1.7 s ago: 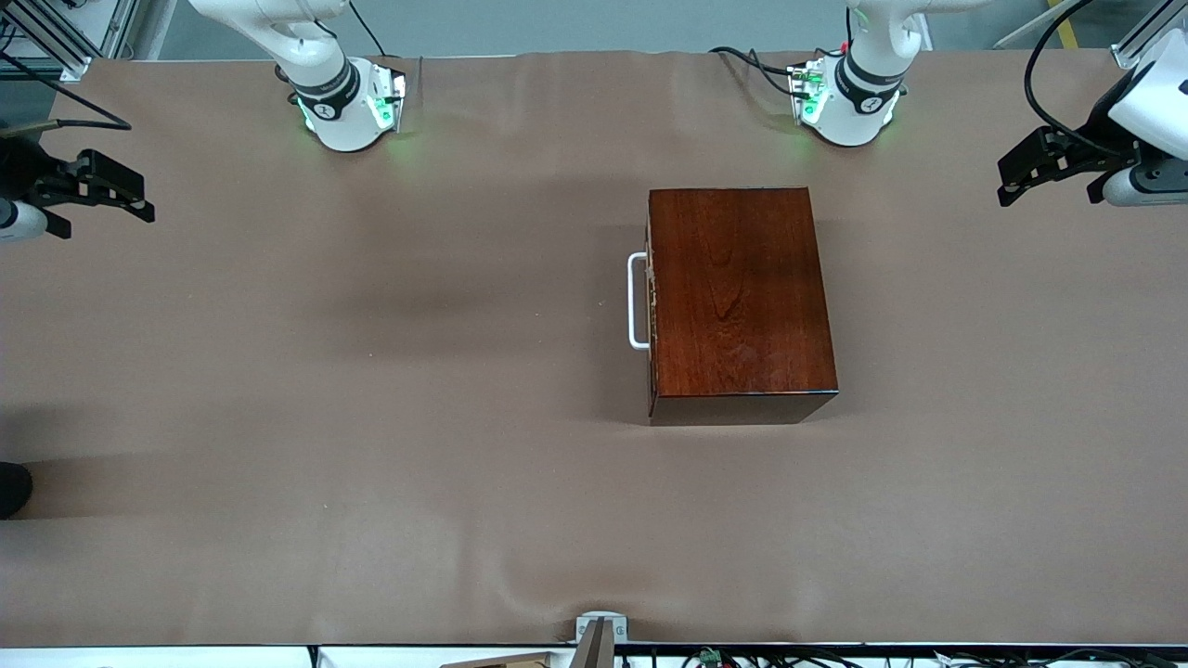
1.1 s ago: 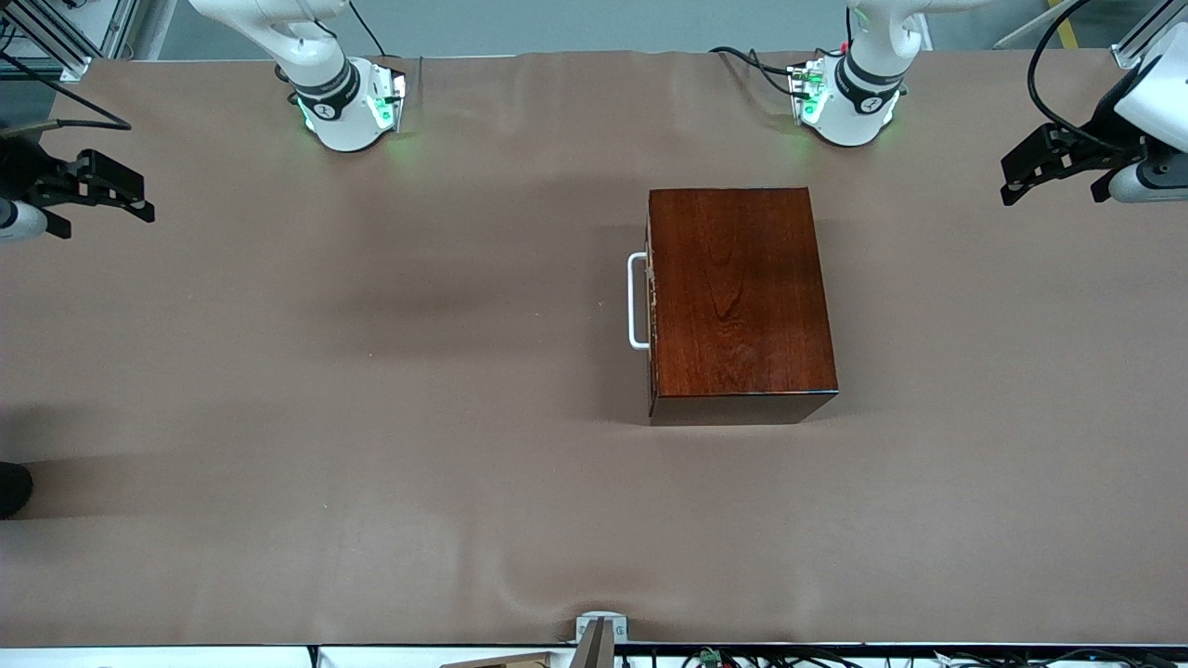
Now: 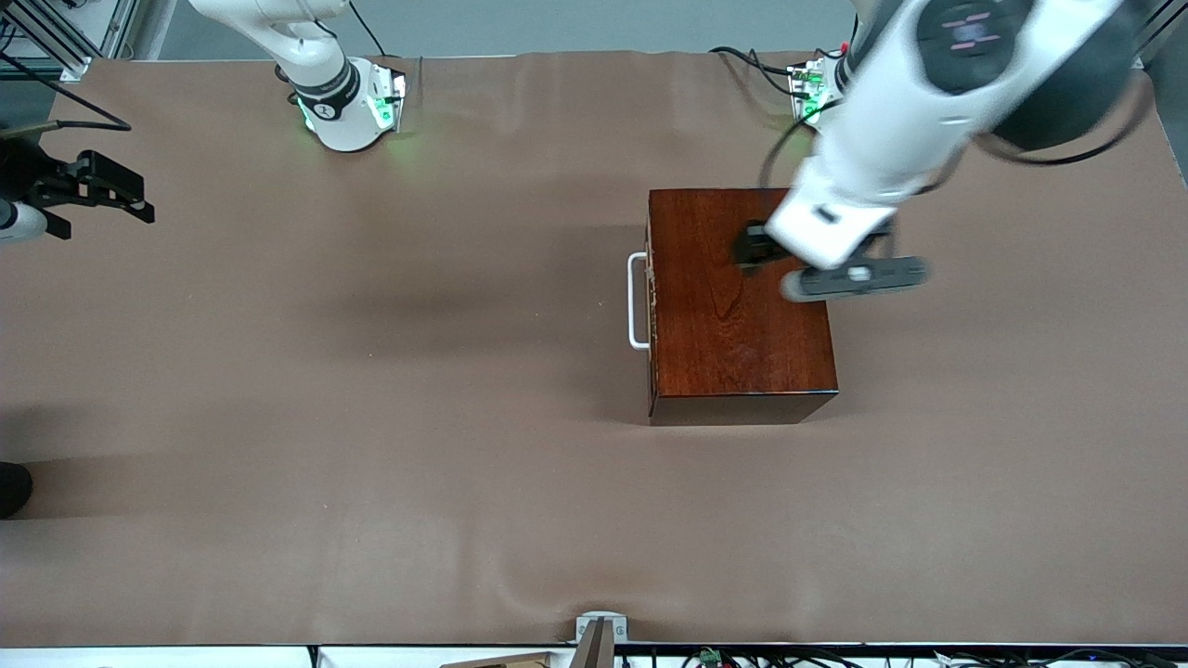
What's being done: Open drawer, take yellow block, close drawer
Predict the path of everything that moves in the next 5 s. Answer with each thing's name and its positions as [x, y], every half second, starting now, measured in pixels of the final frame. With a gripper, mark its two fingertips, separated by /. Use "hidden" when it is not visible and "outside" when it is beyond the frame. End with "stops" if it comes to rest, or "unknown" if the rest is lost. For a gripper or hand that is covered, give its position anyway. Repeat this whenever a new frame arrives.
wooden drawer with white handle: [720, 302] [720, 302] [720, 302] [720, 302] [708, 302] [690, 302] [678, 302] [669, 302] [651, 302] stops
yellow block: hidden hidden hidden hidden hidden hidden [637, 291] [628, 291] [608, 291] stops
robot's left gripper: [742, 271]/[812, 264] [585, 306]/[648, 295] [555, 311]/[610, 304] [582, 308]/[632, 304] [582, 314]/[631, 308] [557, 319]/[608, 311] [537, 318]/[588, 309] [528, 317]/[580, 309] [509, 315]/[561, 310] [510, 313]/[562, 307] [500, 297]/[556, 290]

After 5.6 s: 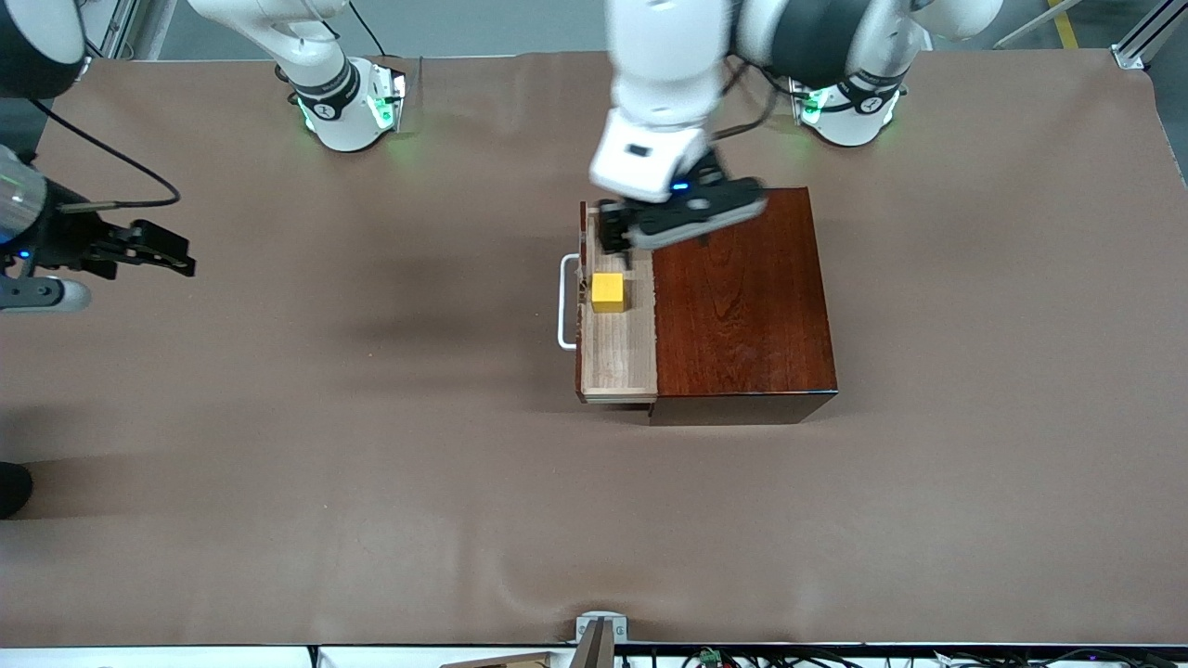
robot's left gripper: [628, 266]/[696, 244] [793, 250]/[869, 231] [929, 225]/[1011, 215] [1020, 227]/[1105, 221] [1022, 228]/[1108, 221] [994, 232]/[1074, 228] [970, 229]/[1050, 228] [978, 225]/[1058, 223] stops
robot's right gripper: [118, 271]/[190, 268] [178, 260]/[244, 270] [255, 240]/[312, 270] [333, 240]/[382, 279] [432, 240]/[470, 287] [507, 249]/[532, 302] [563, 269]/[578, 324] [583, 266]/[597, 318] [596, 260]/[604, 313] [611, 257]/[620, 308] [604, 257]/[613, 306]

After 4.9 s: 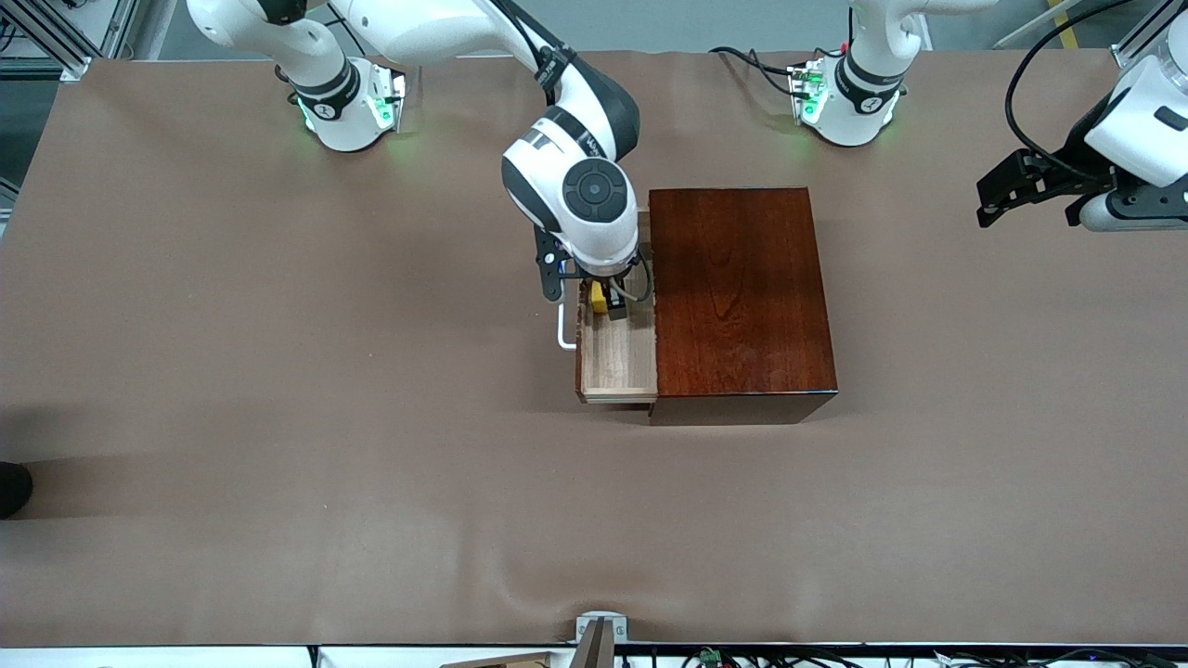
yellow block: [607, 291] [608, 293] [610, 297] [602, 303] [585, 314] [553, 334] [489, 346] [423, 365] [397, 364] [344, 361] [291, 365]
robot's left gripper: [984, 221]/[1065, 219] [993, 231]/[1074, 228] [992, 237]/[1073, 234] [982, 243]/[1063, 241] [959, 244]/[1039, 243] [841, 260]/[914, 249] [746, 287]/[813, 270] [643, 300]/[704, 279] [551, 307]/[604, 284] [497, 309]/[543, 285] [501, 319]/[539, 289]
robot's right gripper: [608, 254]/[617, 304] [605, 274]/[609, 309] [608, 282]/[611, 311] [609, 289]/[610, 320] [583, 300]/[584, 333] [541, 316]/[549, 349] [478, 333]/[493, 364] [409, 357]/[431, 384] [381, 357]/[407, 378] [327, 358]/[356, 372] [269, 364]/[300, 369]

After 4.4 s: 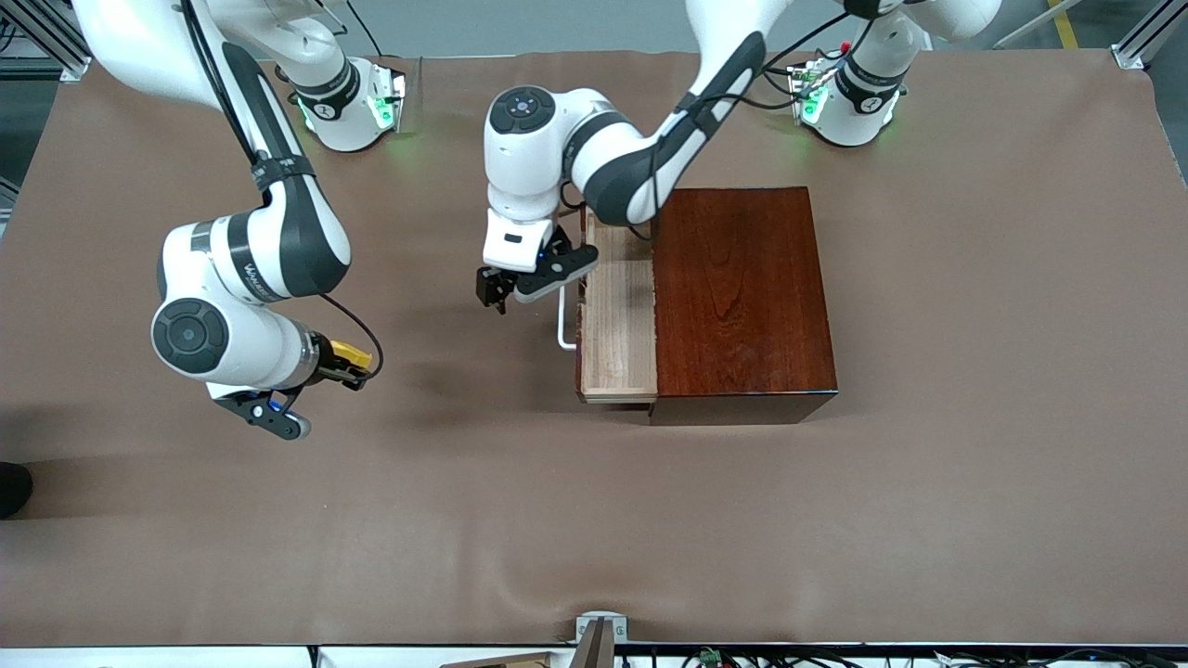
wooden drawer with white handle: [650, 302] [650, 302] [650, 302] [653, 301] [670, 301] [693, 301] [722, 301] stops
yellow block: [351, 360] [297, 365] [267, 365] stops
robot's left gripper: [501, 310]/[548, 286] [499, 318]/[538, 288] [516, 327]/[550, 294] [519, 325]/[553, 291] [537, 326]/[570, 289] [564, 324]/[594, 284] [599, 319]/[626, 276] [594, 315]/[622, 273] [568, 285]/[606, 244] [616, 244]/[667, 202] [756, 240]/[815, 196]
robot's right gripper: [331, 358]/[360, 373] [279, 362]/[309, 368] [243, 366]/[272, 368] [244, 362]/[272, 364] [250, 361]/[278, 363] [244, 359]/[286, 362] [242, 362]/[290, 364] [222, 364]/[274, 365] [181, 368]/[241, 368] [140, 353]/[207, 352] [103, 288]/[176, 286]

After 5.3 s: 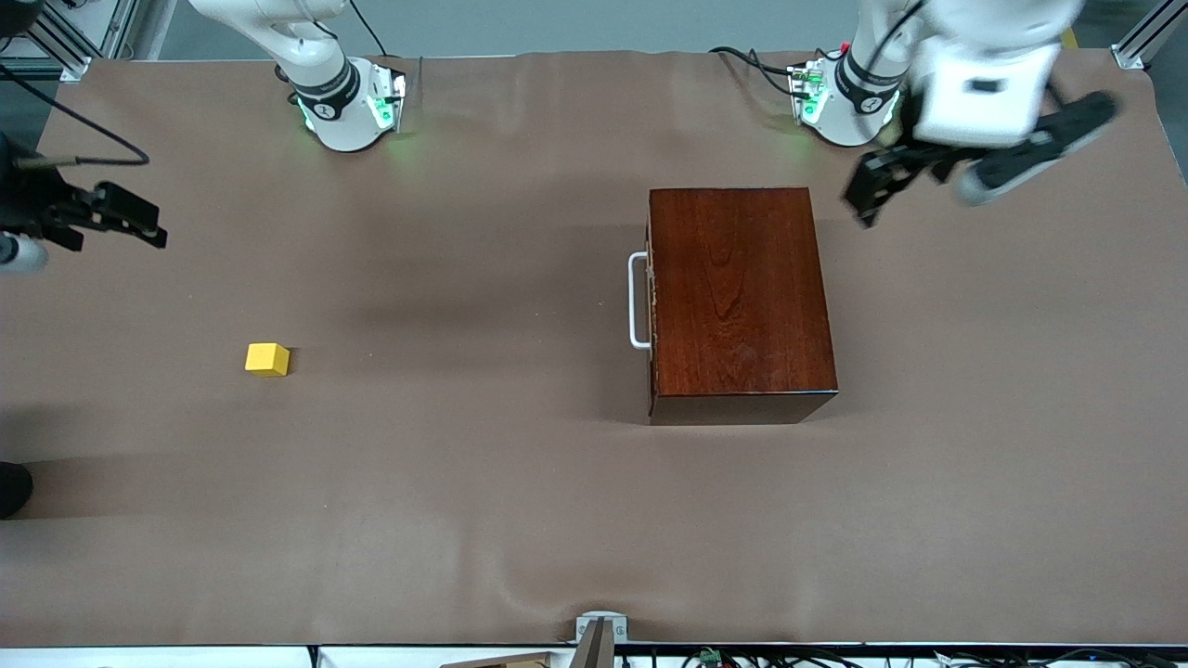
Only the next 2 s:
robot's left gripper: [865, 222]/[933, 181] [967, 205]/[1043, 172] [1010, 208]/[1091, 191] [1001, 217]/[1083, 217] [991, 204]/[1072, 208]
robot's right gripper: [86, 245]/[163, 242] [99, 224]/[174, 221] stops

